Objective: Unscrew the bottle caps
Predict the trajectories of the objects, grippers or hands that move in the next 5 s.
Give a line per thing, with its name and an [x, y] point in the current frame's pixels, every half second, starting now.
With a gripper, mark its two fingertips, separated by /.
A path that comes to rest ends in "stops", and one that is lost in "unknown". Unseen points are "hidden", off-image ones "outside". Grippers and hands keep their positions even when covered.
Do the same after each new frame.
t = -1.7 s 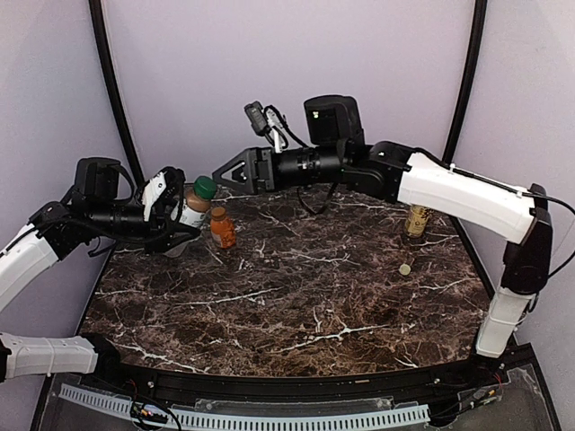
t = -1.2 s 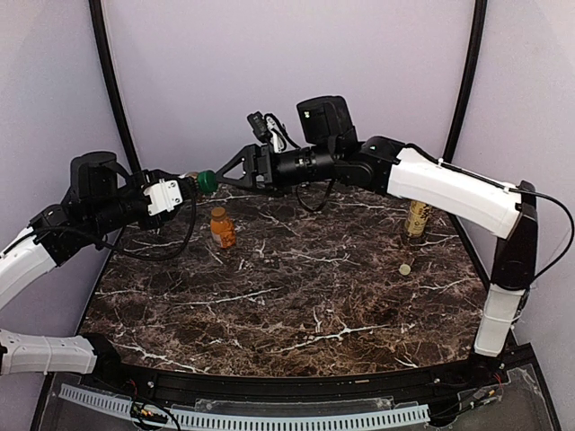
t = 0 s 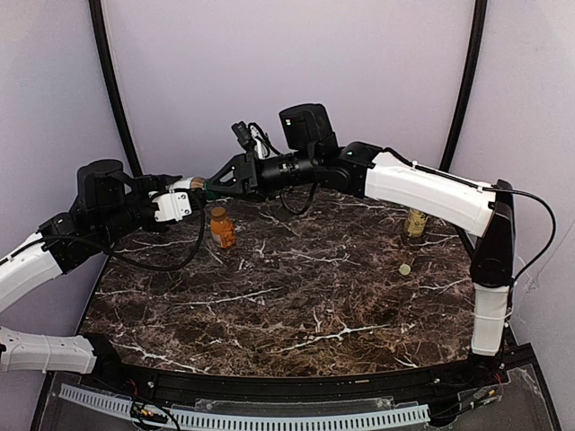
clear coffee bottle with white label: [173, 194] [176, 212] [183, 246] [188, 250] [187, 230] [186, 216] [186, 216] [186, 217] [183, 238] [183, 253] [184, 262]
green bottle cap: [212, 189] [215, 206] [221, 238] [225, 237] [223, 213] [221, 197] [220, 197] [220, 198] [218, 226] hidden hidden
robot's left gripper: [180, 177]/[185, 199] [182, 182]/[187, 204] [196, 244]/[195, 268] [201, 250]/[199, 273] [195, 214]/[200, 237] [191, 203]/[198, 225] [191, 202]/[198, 224] [190, 203]/[197, 225] [197, 230]/[198, 253] [200, 259]/[196, 282] [199, 260]/[195, 283]
robot's right gripper: [208, 187]/[219, 192] [210, 191]/[218, 194] [222, 250]/[222, 232] [216, 258]/[214, 200] [235, 168]/[257, 166] [223, 179]/[242, 191] [217, 192]/[232, 201] [217, 195]/[225, 200] [218, 232]/[222, 218] [224, 265]/[217, 242] [224, 264]/[216, 241]

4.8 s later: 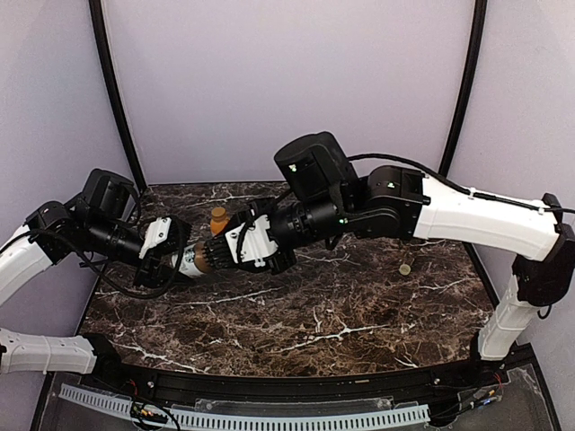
clear coffee bottle with white label: [184, 262] [184, 263] [185, 259] [184, 238] [183, 237] [182, 237] [187, 221] [185, 200] [184, 186] [208, 190] [347, 202]
green bottle cap: hidden hidden [241, 216] hidden hidden [372, 274] stops
robot's left gripper: [199, 260]/[196, 283] [199, 260]/[195, 284] [198, 256]/[195, 279] [193, 235]/[195, 256] [191, 234]/[194, 255] [192, 234]/[194, 255] [198, 211]/[199, 230] [201, 187]/[198, 203] [201, 186]/[198, 202] [201, 180]/[199, 216] [183, 184]/[198, 220]
robot's right gripper: [224, 265]/[216, 241] [230, 264]/[223, 241] [262, 200]/[265, 178] [350, 264]/[361, 259] [368, 278]/[379, 274] [354, 268]/[382, 261] [245, 185]/[262, 158] [187, 178]/[193, 152] [176, 172]/[181, 156] [188, 176]/[196, 162] [346, 203]/[362, 197]

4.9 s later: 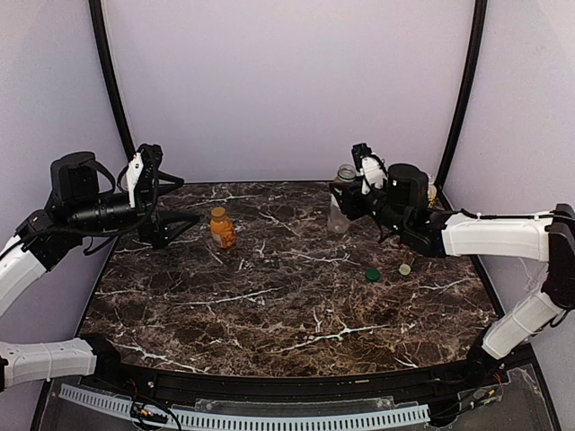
clear coffee bottle with white label: [342, 199] [375, 215] [377, 223] [378, 229] stops
orange bottle: [222, 229] [222, 229] [222, 229] [222, 229] [222, 229] [222, 229] [222, 229] [222, 229] [221, 229] [216, 226] [218, 215]
orange bottle cap: [218, 212] [218, 212] [218, 212] [218, 212] [218, 212] [218, 212] [218, 212] hidden hidden [214, 207] [203, 190]
robot's left gripper: [183, 182]/[198, 218] [183, 185]/[198, 220] [184, 185]/[199, 221] [184, 185]/[199, 221] [184, 185]/[199, 221] [184, 199]/[202, 230] [209, 191]/[228, 211] [211, 210]/[231, 225] [216, 212]/[226, 219] [216, 210]/[224, 217] [215, 187]/[215, 204]
robot's right gripper: [330, 185]/[346, 180] [369, 201]/[385, 198] [369, 207]/[385, 205] [372, 213]/[388, 212] [364, 221]/[391, 216] [367, 211]/[399, 205] [389, 185]/[421, 182] [376, 189]/[406, 183] [375, 186]/[405, 180] [355, 184]/[381, 168] [259, 242]/[268, 202]

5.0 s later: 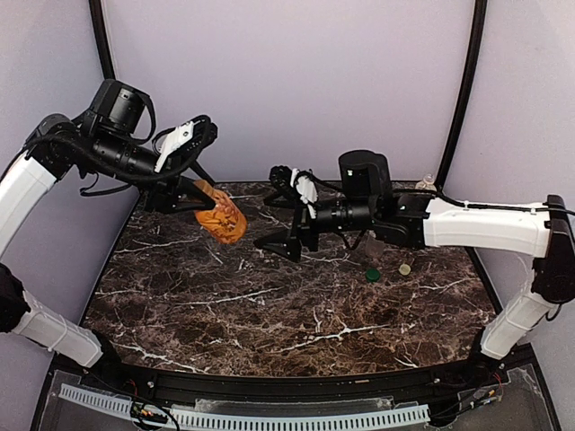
orange bottle: [218, 214] [225, 224] [228, 218] [243, 190] [242, 177] [237, 181] [230, 187] [223, 187] [221, 188] [225, 197] [226, 202]
orange bottle cap: [202, 189] [214, 198] [218, 191] [241, 159] [245, 142] [242, 151] [244, 168] [248, 179] [248, 180] [252, 186] [252, 192]
robot's left gripper: [214, 187]/[214, 205] [226, 199]/[225, 217] [226, 195]/[225, 217] [215, 171]/[217, 212] [241, 167]/[238, 187] [239, 167]/[238, 184] [230, 178]/[239, 205] [222, 171]/[232, 197] [222, 171]/[232, 197] [225, 175]/[239, 226] [228, 188]/[236, 220]
robot's right gripper: [256, 244]/[265, 203] [231, 244]/[236, 207] [230, 239]/[232, 220] [244, 209]/[247, 189] [239, 198]/[241, 177] [237, 210]/[242, 168] [242, 151]/[265, 137] [239, 184]/[263, 178] [236, 185]/[249, 181] [242, 192]/[252, 187] [243, 200]/[252, 194]

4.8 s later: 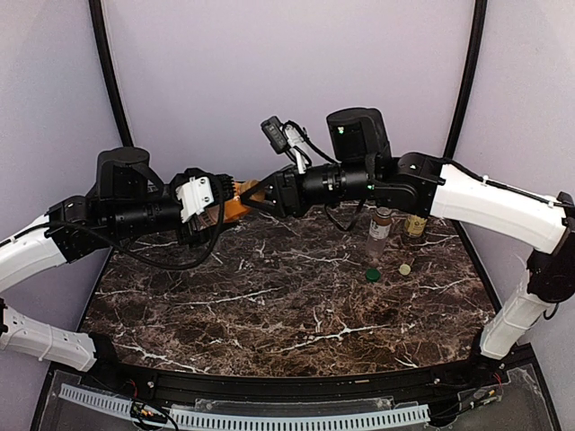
orange bottle: [226, 204] [226, 198] [225, 189] [225, 187] [225, 229] [227, 257] [230, 243] [231, 223] [230, 204] [228, 207] [228, 241]
orange bottle cap: [252, 192] [252, 191] [249, 184] [249, 182] [249, 224] [251, 251] [254, 236] [255, 214] [254, 192] [252, 196] [252, 235]
robot's left gripper: [227, 186]/[237, 224] [224, 184]/[232, 212] [220, 173]/[229, 201] [220, 174]/[229, 202] [227, 219]/[229, 249] [230, 249]/[228, 277] [236, 246]/[233, 275] [230, 204]/[236, 233] [224, 190]/[233, 218] [223, 188]/[232, 216] [228, 215]/[232, 244]
robot's right gripper: [243, 199]/[252, 193] [248, 179]/[268, 179] [242, 175]/[263, 180] [242, 179]/[252, 181] [248, 234]/[251, 218] [253, 264]/[247, 241] [250, 274]/[241, 214] [253, 191]/[279, 167] [242, 185]/[265, 186] [243, 193]/[256, 193] [247, 229]/[253, 217]

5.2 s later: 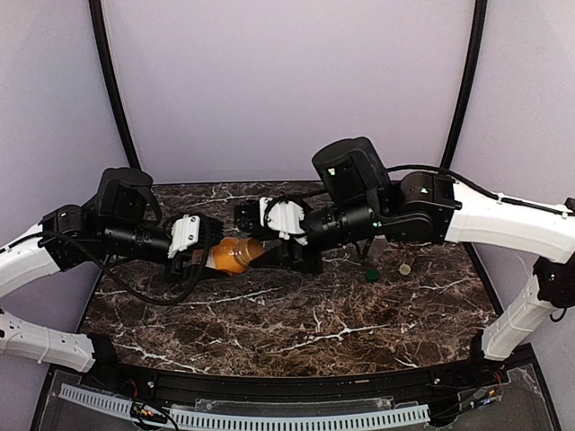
orange bottle: [228, 255] [227, 271] [227, 271] [211, 232] [199, 228] [197, 230] [200, 221] [203, 220] [220, 215] [238, 208] [278, 207]
orange bottle cap: [252, 251] [255, 267] [261, 239] [301, 225] hidden [329, 277] stops
robot's left gripper: [230, 245]/[229, 274] [229, 262]/[225, 291] [230, 262]/[225, 291] [213, 224]/[218, 250] [196, 217]/[204, 241] [197, 221]/[204, 244] [202, 208]/[206, 233] [206, 208]/[206, 234] [206, 208]/[207, 234] [205, 198]/[207, 242] [169, 218]/[191, 248]
robot's right gripper: [251, 264]/[250, 243] [256, 276]/[246, 258] [264, 251]/[256, 230] [305, 220]/[312, 207] [329, 289]/[338, 282] [314, 285]/[341, 270] [246, 211]/[260, 172] [203, 213]/[209, 178] [200, 208]/[205, 181] [200, 205]/[204, 188] [289, 199]/[301, 190]

